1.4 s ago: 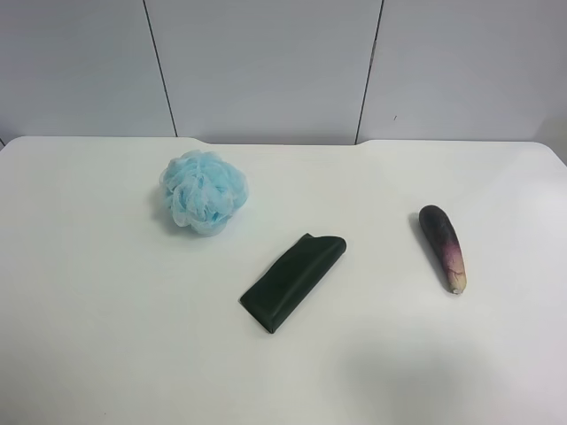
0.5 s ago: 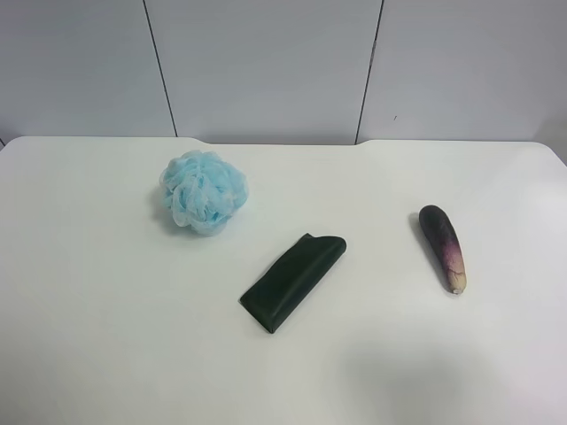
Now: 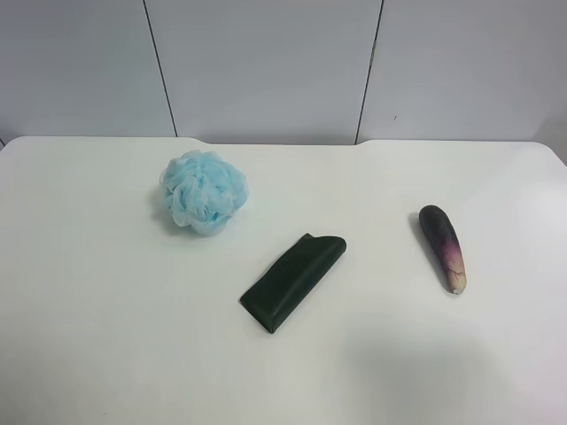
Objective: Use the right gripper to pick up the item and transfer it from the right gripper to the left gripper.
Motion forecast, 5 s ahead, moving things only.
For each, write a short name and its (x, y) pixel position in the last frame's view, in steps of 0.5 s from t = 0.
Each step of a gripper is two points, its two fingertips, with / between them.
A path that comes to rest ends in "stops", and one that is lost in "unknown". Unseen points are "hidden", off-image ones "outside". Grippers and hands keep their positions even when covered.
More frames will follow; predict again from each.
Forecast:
purple eggplant: (442, 247) (442, 247) (442, 247) (442, 247) (443, 247) (444, 247) (441, 244) (427, 230) (388, 210) (326, 211) (278, 231)
right gripper: outside outside outside (437, 268)/(503, 265) (441, 274)/(489, 271) (444, 281)/(475, 278) (445, 282)/(469, 278) (441, 276)/(464, 269) (413, 265)/(435, 251) (365, 271)/(383, 250) (324, 290)/(340, 266)

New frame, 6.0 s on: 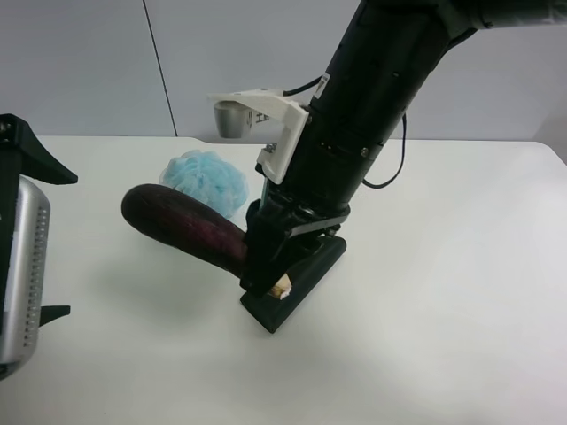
purple eggplant: (197, 233) (163, 220) (155, 216) (154, 217) (153, 216) (154, 218) (155, 219) (156, 223) (157, 226) (157, 227) (159, 234)
left gripper: (77, 179)/(70, 310) (127, 154)/(115, 282) (162, 145)/(148, 262) (158, 172)/(148, 242) (157, 172)/(147, 241) (157, 173)/(147, 242) (157, 174)/(147, 243) (157, 177)/(148, 246) (157, 181)/(148, 250) (157, 182)/(148, 251) (157, 189)/(149, 258)
right gripper: (250, 290)/(264, 264) (212, 282)/(226, 254) (202, 282)/(217, 253) (199, 284)/(219, 250) (208, 296)/(246, 237) (291, 317)/(329, 243) (374, 337)/(411, 250) (474, 386)/(503, 279) (516, 423)/(535, 370) (518, 423)/(537, 387) outside

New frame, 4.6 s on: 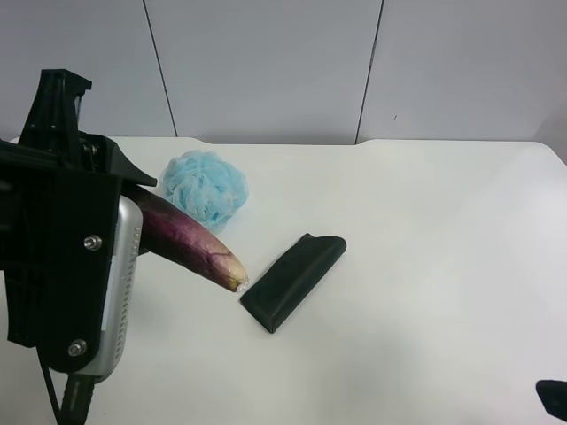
purple eggplant: (157, 228) (159, 236) (163, 233) (70, 163) (71, 192) (75, 226) (80, 254) (88, 252) (97, 250) (99, 251) (111, 262)
left gripper: (157, 182)/(148, 251) (158, 190)/(150, 259) (151, 191)/(153, 259) (83, 146)/(71, 192) (77, 179)/(76, 216) (74, 216)/(84, 245) (69, 247)/(93, 268) (58, 254)/(104, 266) (46, 260)/(115, 264) stops

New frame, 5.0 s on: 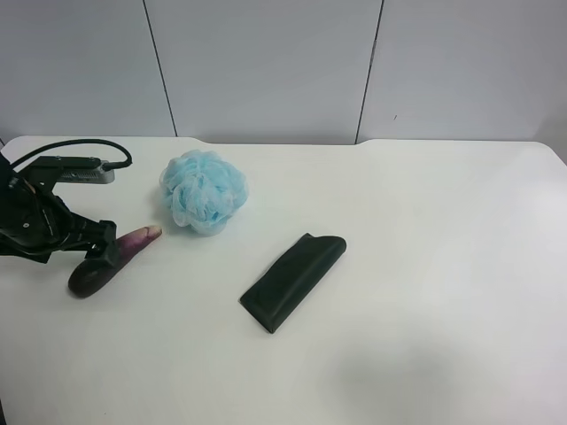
purple eggplant: (111, 262) (123, 270) (121, 269) (115, 265) (112, 262) stops
left gripper: (44, 260)/(115, 263) (15, 233)/(96, 236) outside outside outside outside outside outside outside outside outside

